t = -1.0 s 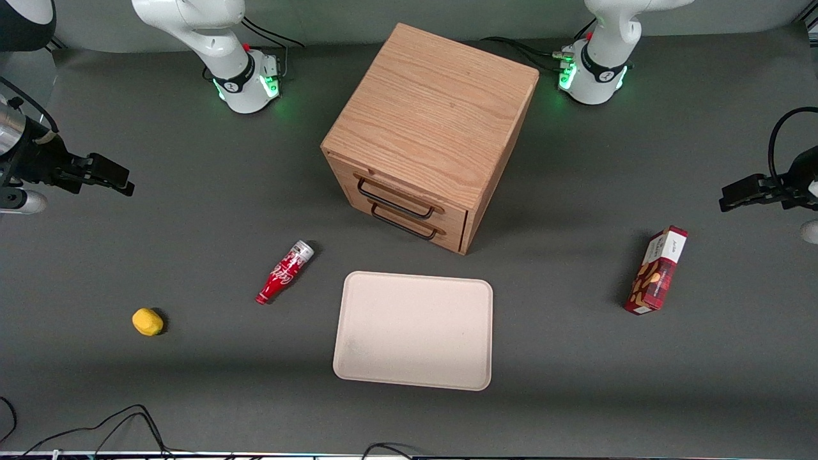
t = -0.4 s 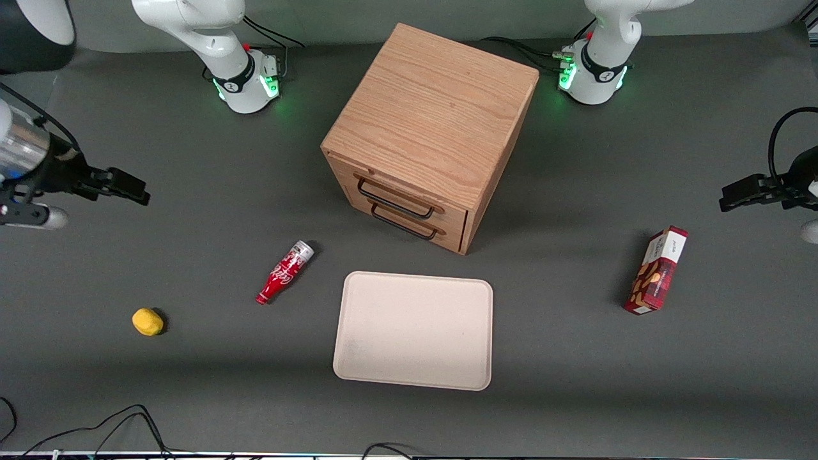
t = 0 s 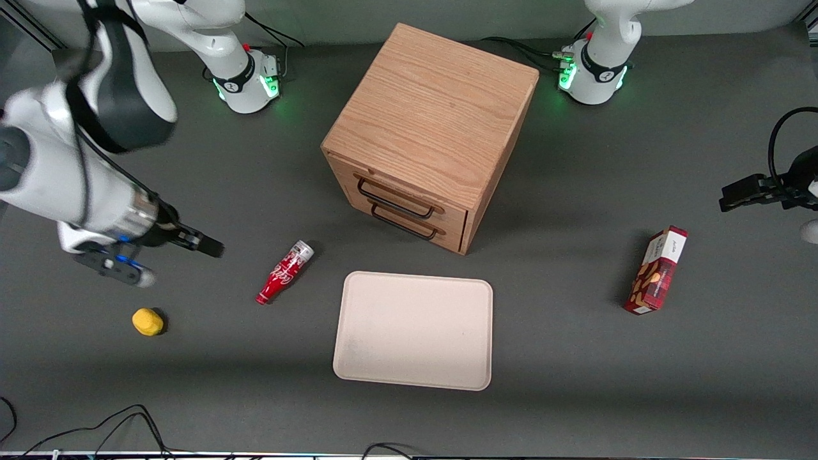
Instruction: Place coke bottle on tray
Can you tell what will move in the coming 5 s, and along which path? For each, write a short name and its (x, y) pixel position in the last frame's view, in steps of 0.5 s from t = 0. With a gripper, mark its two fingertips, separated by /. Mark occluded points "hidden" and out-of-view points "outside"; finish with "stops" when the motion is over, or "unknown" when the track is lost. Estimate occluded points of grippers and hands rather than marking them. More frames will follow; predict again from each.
red coke bottle: (285, 271) (285, 271) (286, 272) (287, 273) (284, 276) (276, 287) (303, 305) (342, 320) (349, 322) stops
gripper: (185, 237)/(222, 253) (256, 250)/(283, 271) (274, 259)/(297, 279) (282, 264)/(300, 280) (285, 267)/(298, 279) (265, 276)/(283, 288) (299, 302)/(320, 308) (335, 314)/(356, 314) (343, 318)/(362, 318) (339, 320)/(367, 320) (328, 327)/(363, 327)

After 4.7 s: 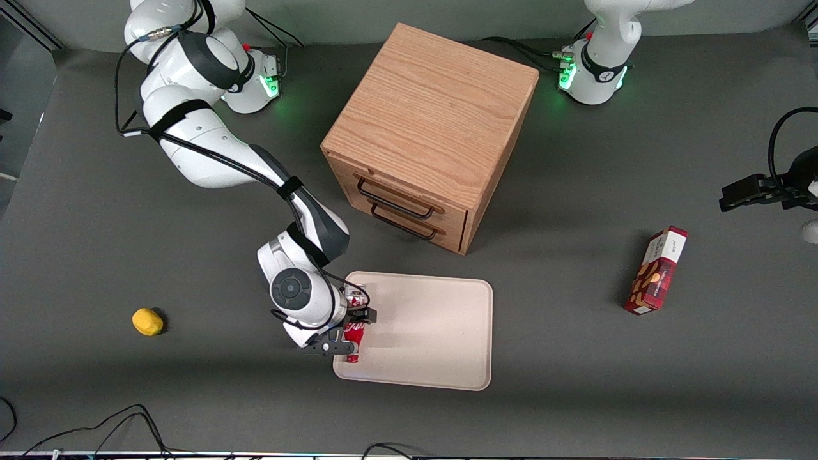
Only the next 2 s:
gripper: (335, 320)/(369, 320) (300, 329)/(337, 332) (213, 298)/(255, 302) (135, 224)/(178, 232) (92, 182)/(133, 191)

